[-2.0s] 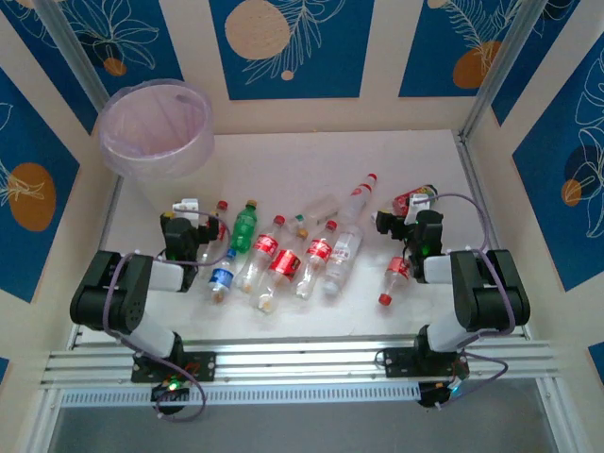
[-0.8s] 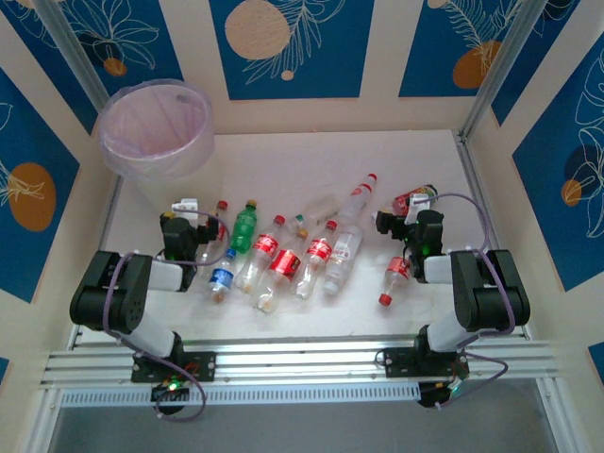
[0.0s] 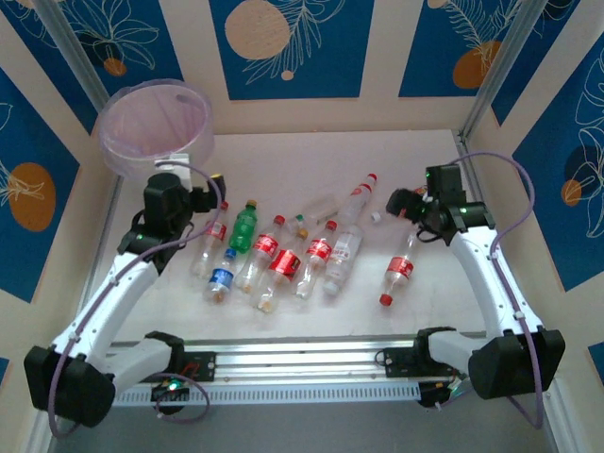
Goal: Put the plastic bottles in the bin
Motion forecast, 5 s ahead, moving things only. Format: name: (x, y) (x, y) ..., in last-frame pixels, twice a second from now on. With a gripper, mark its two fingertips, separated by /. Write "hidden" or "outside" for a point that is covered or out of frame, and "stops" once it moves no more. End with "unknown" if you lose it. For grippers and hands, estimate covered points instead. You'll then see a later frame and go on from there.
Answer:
clear bottle with red label and red cap: (401, 265) (401, 265) (396, 258) (382, 239) (358, 227) (332, 216) (283, 188) (200, 135) (117, 82) (133, 114) (160, 130)
robot's left gripper: (178, 180)/(216, 178) (224, 192)/(259, 195) (245, 196)/(277, 194) (277, 193)/(301, 186) (309, 193)/(324, 184) (318, 197)/(330, 189) (319, 192)/(326, 187) (266, 115)/(272, 111) (104, 69)/(110, 60) (117, 103)/(127, 97) (154, 123)/(165, 121)
robot's right gripper: (399, 205)/(432, 220) (385, 273)/(417, 291) (388, 267)/(411, 282) (385, 253)/(404, 262) (332, 230)/(344, 230) (316, 225)/(326, 224) (312, 221)/(330, 221) (337, 200)/(356, 207) (342, 202)/(360, 215) (344, 205)/(363, 219) (345, 209)/(365, 224)

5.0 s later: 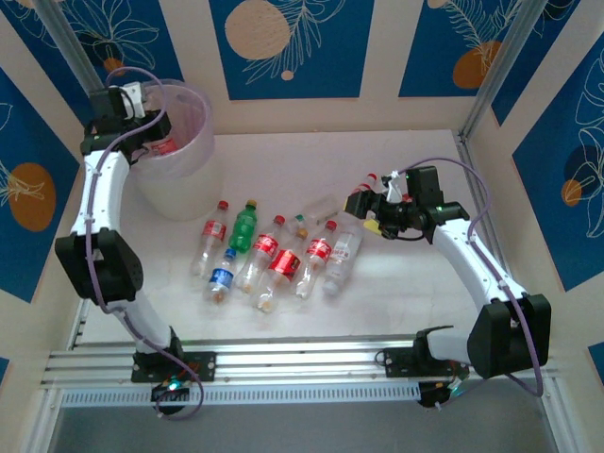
clear bottle with red label and red cap: (160, 130) (165, 144) hidden hidden hidden hidden hidden hidden hidden hidden hidden
robot's left gripper: (155, 123)/(166, 121) (157, 133)/(177, 128) (155, 136)/(182, 130) (118, 109)/(158, 105) (209, 179)/(243, 184) (249, 208)/(281, 210) (272, 202)/(300, 200) (298, 185)/(320, 177) (305, 179)/(324, 168) (292, 183)/(315, 175) (287, 180)/(311, 173)
robot's right gripper: (345, 210)/(365, 224) (347, 212)/(367, 226) (358, 216)/(381, 231) (395, 225)/(416, 246) (391, 205)/(410, 227) (383, 209)/(402, 229) (396, 217)/(409, 229) (388, 206)/(400, 214) (367, 195)/(385, 202) (391, 205)/(415, 223) (393, 212)/(410, 225)

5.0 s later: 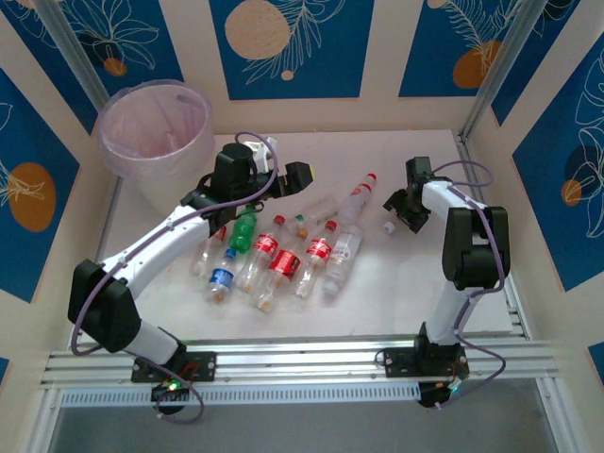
bottle with colourful label and white cap: (411, 206) (406, 192) (340, 186) (326, 192) (307, 185) (269, 128) (225, 95) (171, 99) (160, 120) (168, 133) (171, 141)
robot's left gripper: (287, 180)/(311, 173) (289, 178)/(309, 167) (302, 176)/(316, 162) (309, 178)/(321, 165) (312, 173)/(319, 166) (292, 119)/(299, 112) (180, 54)/(188, 44) (116, 51)/(133, 43) (150, 93)/(168, 92) (167, 114)/(184, 115) (172, 127)/(188, 127)
robot's right gripper: (393, 211)/(410, 226) (391, 204)/(406, 213) (336, 214)/(347, 213) (314, 220)/(323, 218) (311, 220)/(323, 218) (339, 190)/(357, 191) (348, 196)/(365, 201) (347, 196)/(361, 199) (348, 198)/(363, 201) (349, 198)/(367, 203) (360, 198)/(381, 207)

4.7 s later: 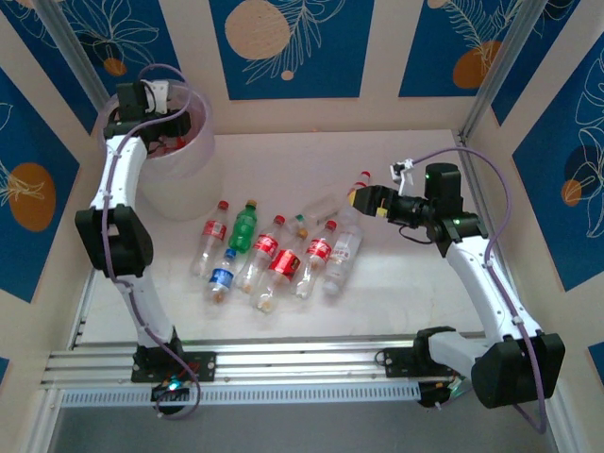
white bottle with red cap: (354, 199) (354, 199) (354, 199) (354, 199) (357, 199) (359, 198) (362, 198) (360, 197) (333, 199) (323, 200) (319, 199)
robot's left gripper: (170, 120)/(187, 121) (172, 128)/(189, 127) (160, 124)/(190, 123) (116, 96)/(159, 96) (204, 166)/(240, 171) (240, 206)/(272, 207) (248, 206)/(279, 206) (277, 202)/(304, 203) (307, 210)/(330, 210) (318, 214)/(334, 212) (320, 212)/(331, 211)
robot's right gripper: (352, 198)/(371, 204) (364, 201)/(387, 213) (365, 214)/(390, 229) (362, 191)/(385, 206) (353, 183)/(376, 197) (353, 189)/(371, 200) (359, 193)/(372, 200) (358, 181)/(371, 189) (324, 188)/(336, 198) (312, 186)/(322, 195) (310, 184)/(327, 200)

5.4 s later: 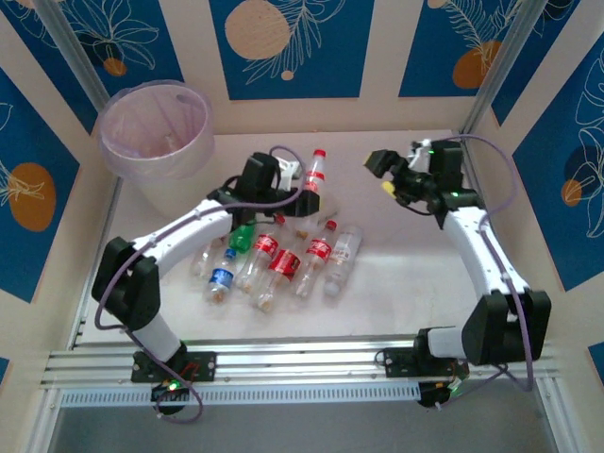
white bottle with red cap: (312, 193) (192, 62) (170, 93) (159, 117) (162, 130) hidden hidden hidden hidden hidden hidden
clear bottle with white label: (342, 260) (342, 260) (342, 260) (342, 260) (342, 260) (342, 260) (342, 260) (342, 260) (341, 252) (339, 232) (336, 212)
robot's left gripper: (308, 203)/(319, 204) (195, 82)/(210, 82) (159, 114)/(172, 114) (153, 130)/(167, 129) (150, 132)/(177, 131) (145, 127)/(177, 126) (118, 117)/(162, 117) (224, 181)/(258, 187) (243, 212)/(273, 215) (284, 218)/(308, 219) (320, 221)/(338, 221)
robot's right gripper: (364, 164)/(382, 184) (379, 190)/(397, 211) (381, 191)/(399, 211) (385, 193)/(403, 213) (386, 194)/(404, 214) (365, 214)/(389, 230) (351, 233)/(373, 246) (341, 234)/(363, 247) (340, 236)/(359, 247) (354, 211)/(371, 222) (333, 180)/(346, 187)

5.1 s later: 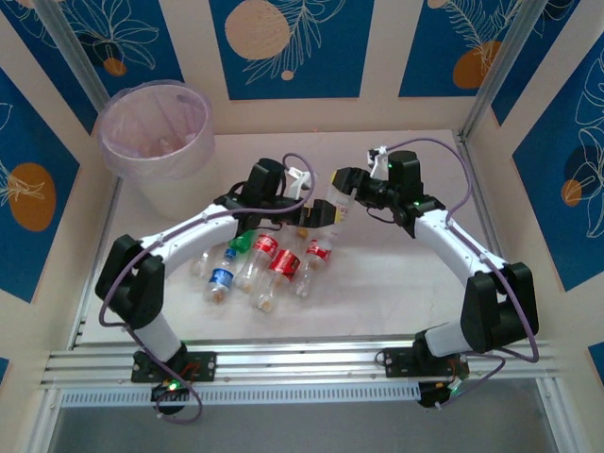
clear bottle with white label: (336, 209) (327, 212) (328, 210) (304, 164) (213, 83) (156, 94) (171, 124) (176, 140) hidden hidden hidden
robot's left gripper: (321, 219)/(340, 219) (324, 213)/(339, 215) (325, 213)/(337, 213) (301, 168)/(314, 170) (201, 82)/(218, 78) (146, 96)/(165, 90) (168, 140)/(185, 135) (169, 149)/(192, 143) (163, 140)/(192, 134) (137, 116)/(173, 114) (198, 159)/(228, 160)
robot's right gripper: (332, 179)/(344, 186) (322, 183)/(333, 189) (326, 178)/(343, 189) (359, 177)/(379, 189) (355, 199)/(379, 210) (354, 207)/(379, 216) (353, 212)/(378, 221) (347, 217)/(372, 226) (342, 220)/(367, 228) (322, 238)/(343, 249) (316, 243)/(337, 254)

